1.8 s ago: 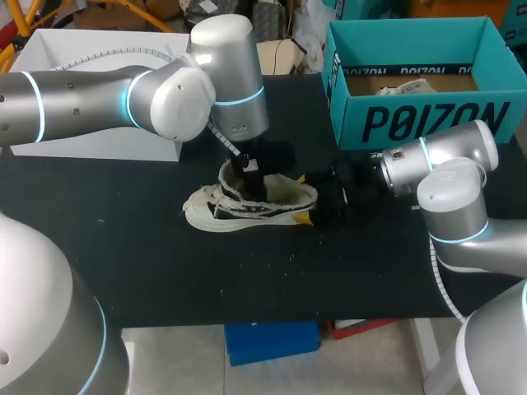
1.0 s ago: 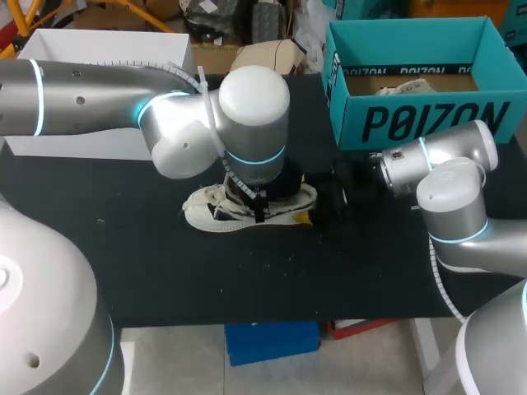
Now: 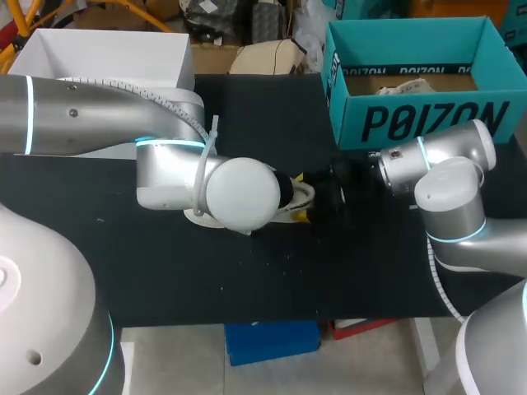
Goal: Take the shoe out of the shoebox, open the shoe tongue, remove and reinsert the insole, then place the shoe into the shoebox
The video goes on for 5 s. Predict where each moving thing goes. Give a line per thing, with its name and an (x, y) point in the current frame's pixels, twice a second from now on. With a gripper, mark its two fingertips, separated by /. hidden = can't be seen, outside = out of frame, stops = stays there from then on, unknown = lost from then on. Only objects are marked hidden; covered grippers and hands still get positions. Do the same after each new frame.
blue and white insole: (254, 201) (256, 197) (257, 193) (262, 194) (267, 196) (271, 193) (277, 189) (293, 175) (336, 145) (344, 133) (344, 119)
robot's left gripper: (249, 195)/(252, 204) (255, 201)/(256, 202) (253, 192)/(253, 193) (269, 188)/(269, 199) (287, 187)/(285, 200) (303, 182)/(301, 196) (306, 185)/(306, 189) (326, 170)/(326, 174) (372, 121)/(373, 125) (375, 113)/(375, 117) (372, 81)/(372, 84)

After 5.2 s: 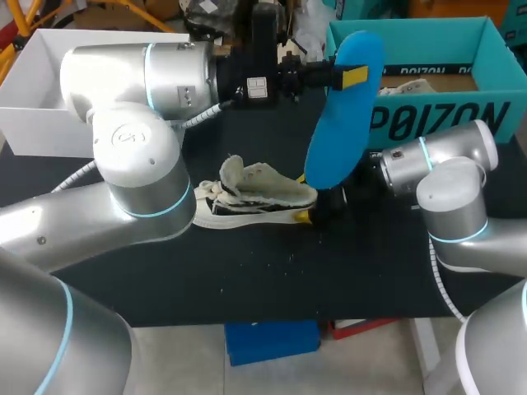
blue and white insole: (345, 112) (361, 95) (368, 86) (374, 76) (378, 70) stops
robot's left gripper: (366, 69)/(367, 71) (375, 43)/(375, 45) (391, 19)/(391, 22) stops
robot's right gripper: (292, 217)/(290, 192) (292, 217)/(290, 192) (292, 217)/(290, 192) (297, 218)/(295, 190) (324, 211)/(321, 179) (327, 203)/(320, 171) (311, 198)/(304, 167) (299, 203)/(292, 173) (291, 209)/(284, 178) (289, 204)/(282, 174) (305, 199)/(297, 169)

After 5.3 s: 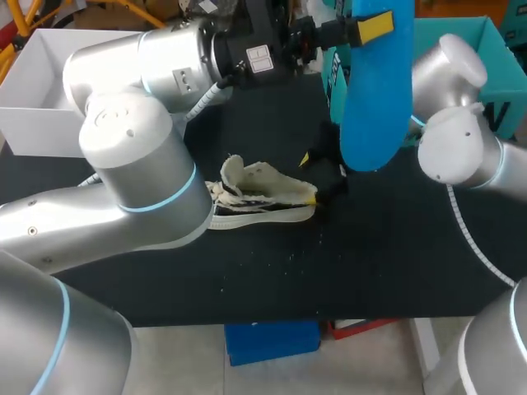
black and white canvas sneaker: (249, 200) (249, 200) (249, 200) (249, 200) (249, 200) (249, 200) (249, 200) (250, 201) (251, 201) (260, 177) (263, 166)
robot's right gripper: (305, 203)/(301, 171) (311, 212)/(307, 181) (312, 216)/(309, 186) (311, 200)/(306, 167) (293, 194)/(285, 162) (272, 194)/(264, 169) (258, 196)/(252, 177) (254, 195)/(253, 190) (253, 192)/(253, 191) (264, 168)/(264, 167) (273, 152)/(273, 152)

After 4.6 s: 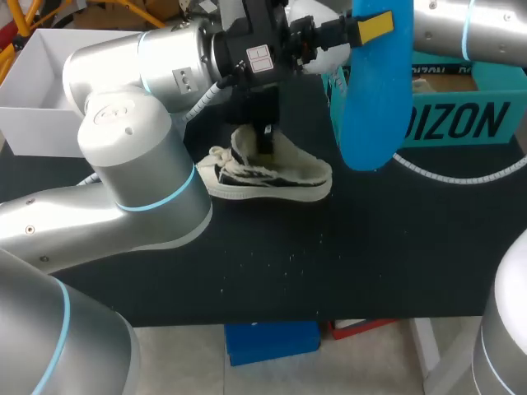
black and white canvas sneaker: (263, 170) (263, 165) (264, 170) (271, 175) (277, 179) stops
blue and white insole: (378, 70) (378, 70) (378, 70) (378, 70) (378, 70) (378, 70) (378, 70) (378, 70) (378, 70) (376, 82) (373, 98)
robot's left gripper: (390, 17)/(390, 19) (390, 18)/(390, 19) (390, 18)/(390, 19) (390, 18)/(390, 19) (390, 18)/(390, 19) (390, 18)/(390, 19) (390, 17)/(390, 19) (390, 17)/(390, 19) (390, 18)/(390, 19) (393, 21)/(393, 23) (395, 68)/(395, 72)
robot's right gripper: (266, 161)/(266, 160) (272, 155)/(273, 155) (277, 163)/(277, 162) (290, 169)/(290, 169) (270, 161)/(294, 158) (255, 141)/(295, 143) (264, 137)/(297, 142) (279, 120)/(304, 138) (289, 118)/(307, 144) (302, 116)/(313, 146) (304, 119)/(314, 149)

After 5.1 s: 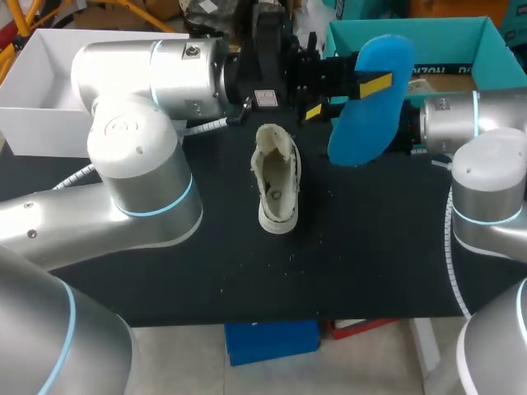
blue and white insole: (372, 101) (374, 100) (357, 159) (341, 180) (339, 195) (328, 214) (315, 229) (296, 239) (273, 237) (270, 208) (273, 183)
robot's left gripper: (391, 69)/(391, 73) (392, 74)/(392, 79) (379, 150)/(378, 156) (358, 186)/(357, 191) (359, 202)/(357, 207) (336, 251)/(335, 254) (332, 265)/(331, 267) (312, 288)/(312, 290) (287, 279)/(287, 281) (279, 250)/(279, 251) (285, 211)/(285, 213)

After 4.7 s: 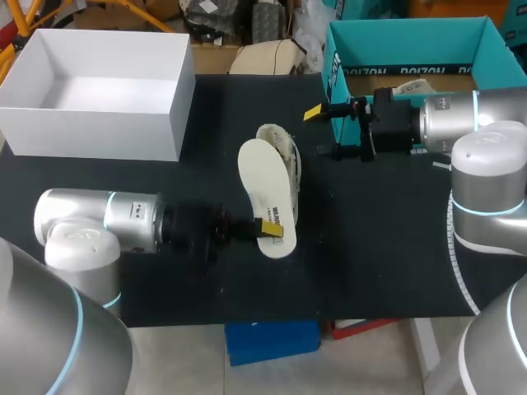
blue and white insole: (268, 196) (276, 174) (281, 160) stops
robot's left gripper: (281, 234)/(281, 236) (288, 198)/(288, 200) (291, 195)/(290, 196) (291, 194)/(290, 196) (290, 194)/(290, 196) (290, 194)/(290, 196) (278, 185)/(269, 199) (261, 176)/(235, 198) (281, 173)/(239, 189) (300, 170)/(251, 174) (306, 171)/(256, 166)
robot's right gripper: (304, 119)/(314, 149) (304, 119)/(314, 149) (301, 120)/(310, 149) (299, 126)/(301, 149) (287, 143)/(287, 155) (283, 149)/(284, 151) stops

